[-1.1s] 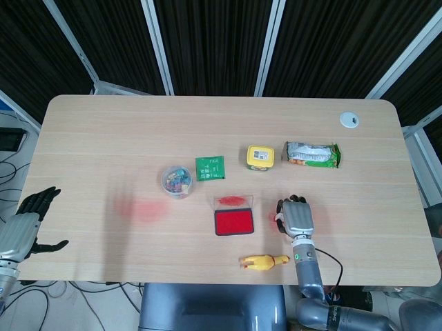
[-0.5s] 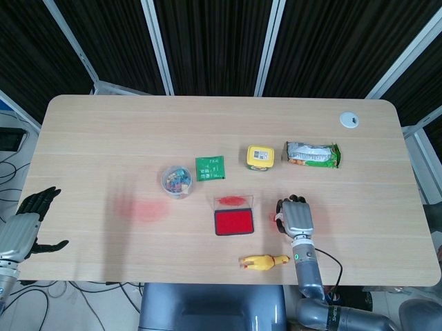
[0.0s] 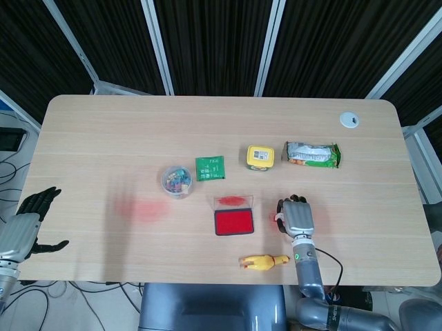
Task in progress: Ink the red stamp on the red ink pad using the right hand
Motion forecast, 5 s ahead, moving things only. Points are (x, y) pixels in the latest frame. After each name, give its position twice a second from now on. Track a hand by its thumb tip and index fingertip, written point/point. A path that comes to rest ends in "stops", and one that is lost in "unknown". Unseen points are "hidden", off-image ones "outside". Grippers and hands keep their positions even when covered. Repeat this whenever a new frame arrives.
small red and white stamp: (280, 218) (280, 218) (280, 218) (279, 216) (264, 218) (246, 221) (233, 222) stops
right robot hand: (279, 220)/(279, 212) (278, 220)/(278, 212) (278, 220)/(279, 212) (276, 218)/(276, 210) (261, 221)/(261, 213) (243, 224)/(242, 216) (231, 225)/(229, 217) stops

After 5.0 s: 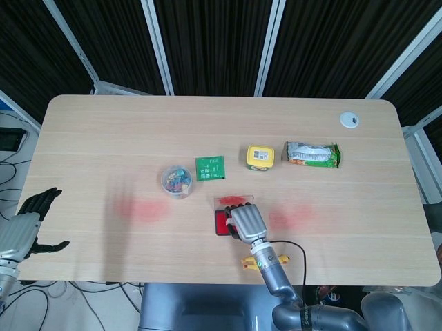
small red and white stamp: (231, 221) (232, 223) (237, 220) (255, 213) (271, 213) (275, 214) stops
right robot hand: (229, 225)/(228, 217) (230, 226)/(229, 218) (234, 223)/(233, 216) (252, 216)/(251, 209) (268, 216)/(268, 208) (273, 217)/(272, 210) (272, 217)/(272, 210) (273, 217)/(273, 210) (273, 218)/(274, 211) (273, 219)/(273, 211) (274, 220)/(272, 204)

